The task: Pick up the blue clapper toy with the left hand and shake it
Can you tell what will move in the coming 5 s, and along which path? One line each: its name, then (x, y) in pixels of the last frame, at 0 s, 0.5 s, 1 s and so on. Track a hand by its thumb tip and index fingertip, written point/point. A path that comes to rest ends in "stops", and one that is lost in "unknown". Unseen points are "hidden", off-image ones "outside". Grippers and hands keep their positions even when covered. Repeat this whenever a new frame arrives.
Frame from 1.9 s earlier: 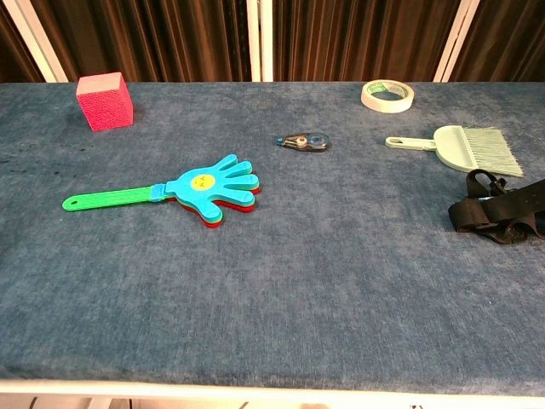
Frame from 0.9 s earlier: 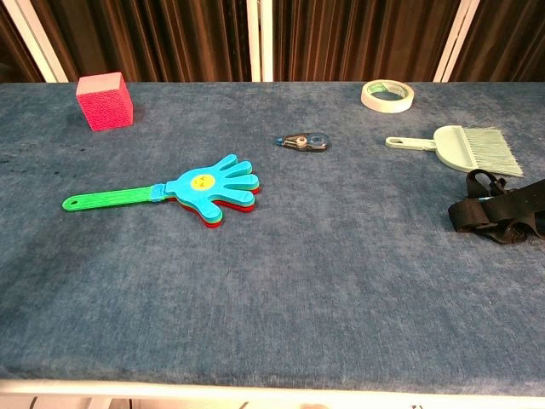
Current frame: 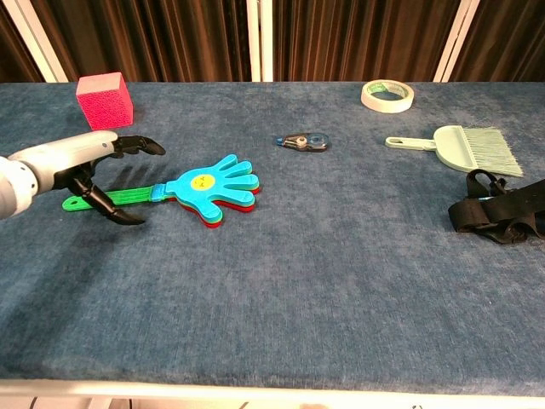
blue hand-shaped clapper toy: (181, 191) (181, 191) (180, 192) (186, 170) (181, 179) (179, 185) (204, 140) (198, 119) hidden hidden (169, 134)
left robot hand: (143, 222)/(164, 153) (152, 214)/(163, 170) (152, 208)/(150, 187) (154, 177)/(152, 155) (138, 190)/(135, 169) (130, 213)/(119, 204) (163, 179)/(144, 170) (152, 144)/(127, 139) (113, 36)/(95, 59) (51, 1)/(42, 3) (103, 112)/(81, 107)

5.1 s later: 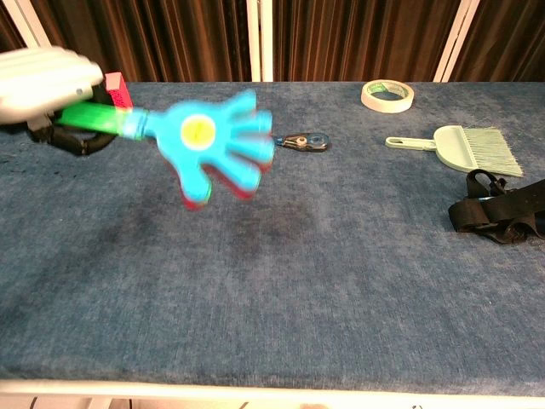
blue hand-shaped clapper toy: (169, 134) (155, 33) hidden (164, 209) hidden hidden (167, 198) hidden hidden (180, 176) hidden
left robot hand: (113, 135)/(89, 128) (122, 89)/(89, 83) (113, 32)/(74, 39) (109, 181)/(84, 174) (105, 43)/(71, 49) (89, 2)/(62, 11) (110, 165)/(85, 161) (122, 75)/(88, 77) (129, 73)/(93, 71) (129, 192)/(103, 187) outside

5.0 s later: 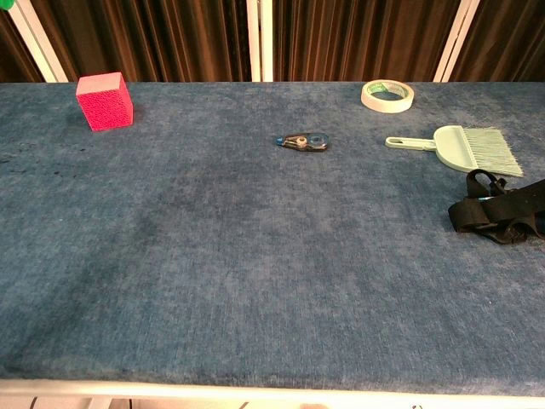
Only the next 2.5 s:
blue hand-shaped clapper toy: hidden (180, 219) (183, 204) hidden (176, 184) (206, 143)
left robot hand: outside (123, 211)/(100, 205) (122, 154)/(96, 152) (113, 31)/(81, 40) (120, 144)/(94, 141) (154, 164)/(128, 158)

